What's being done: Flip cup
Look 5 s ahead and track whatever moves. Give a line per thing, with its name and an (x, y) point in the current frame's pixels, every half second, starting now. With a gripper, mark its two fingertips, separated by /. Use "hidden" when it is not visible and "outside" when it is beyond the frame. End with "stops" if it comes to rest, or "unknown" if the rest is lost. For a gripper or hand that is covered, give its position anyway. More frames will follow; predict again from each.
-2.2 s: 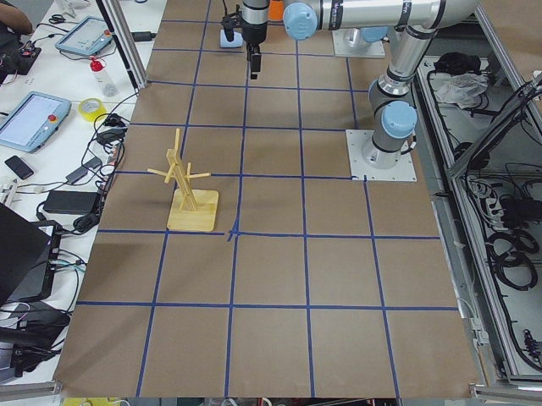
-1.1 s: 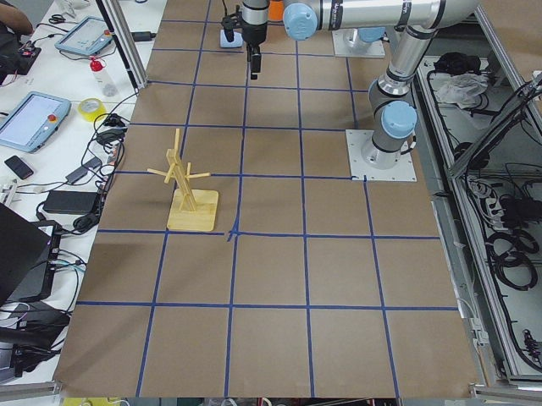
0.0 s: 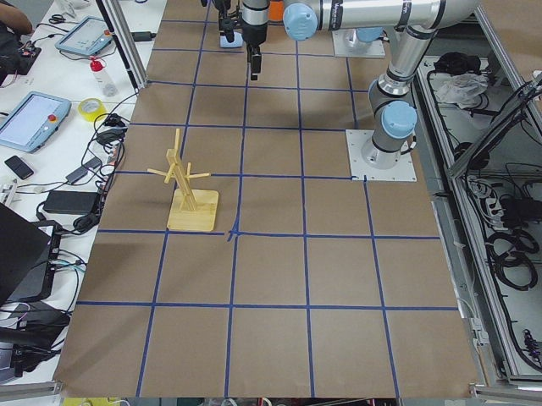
light blue cup: (231, 39) (231, 39) (231, 39) (231, 39) (230, 39) (226, 37) (225, 51) (226, 73) (232, 80) (238, 86) (238, 88)
robot's right gripper: (223, 36)/(224, 24) (223, 44)/(224, 32) (224, 47)/(224, 35) (227, 47)/(226, 36) (225, 46)/(225, 36) (222, 45)/(219, 35) (225, 61)/(217, 50) (234, 84)/(220, 75) (244, 92)/(228, 87) (247, 93)/(230, 90) (248, 94)/(231, 91)

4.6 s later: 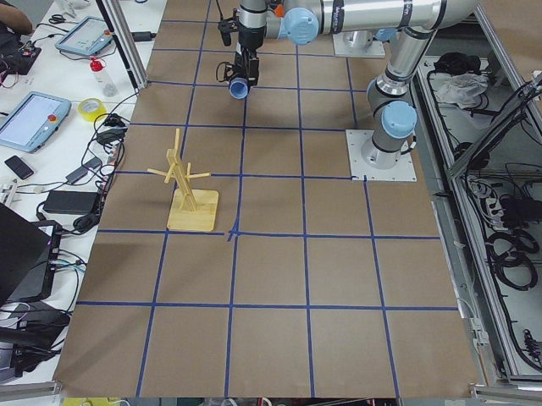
robot's left gripper: (250, 86)/(245, 71) (249, 87)/(243, 72) (249, 90)/(243, 74) (250, 92)/(243, 76) (252, 94)/(246, 78) (245, 97)/(241, 79) (229, 90)/(228, 70) (227, 91)/(227, 72) (233, 96)/(233, 77) (237, 94)/(236, 75) (236, 86)/(235, 79)
robot's right gripper: (247, 93)/(231, 90) (248, 94)/(231, 91) (249, 94)/(230, 90) (245, 86)/(226, 81) (243, 65)/(224, 58) (242, 30)/(225, 21) outside outside outside stops

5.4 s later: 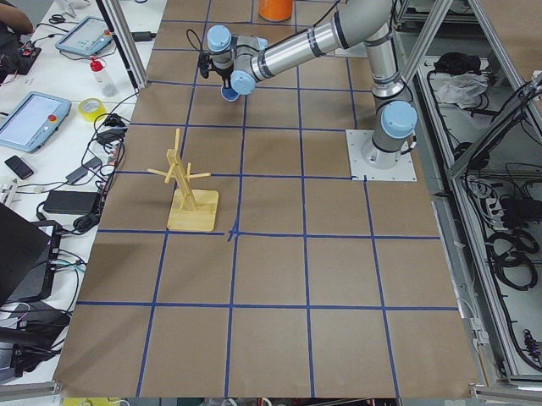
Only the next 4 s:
light blue cup: (231, 90) (219, 96) (208, 102) (208, 117) (208, 133) (211, 134) stops
robot's left gripper: (228, 86)/(228, 82) (218, 83)/(218, 83) (205, 92)/(205, 91) (202, 112)/(202, 112) (207, 122)/(207, 121) (208, 124)/(208, 116) (214, 106)/(215, 90) (235, 83)/(235, 65) (251, 79)/(250, 61)

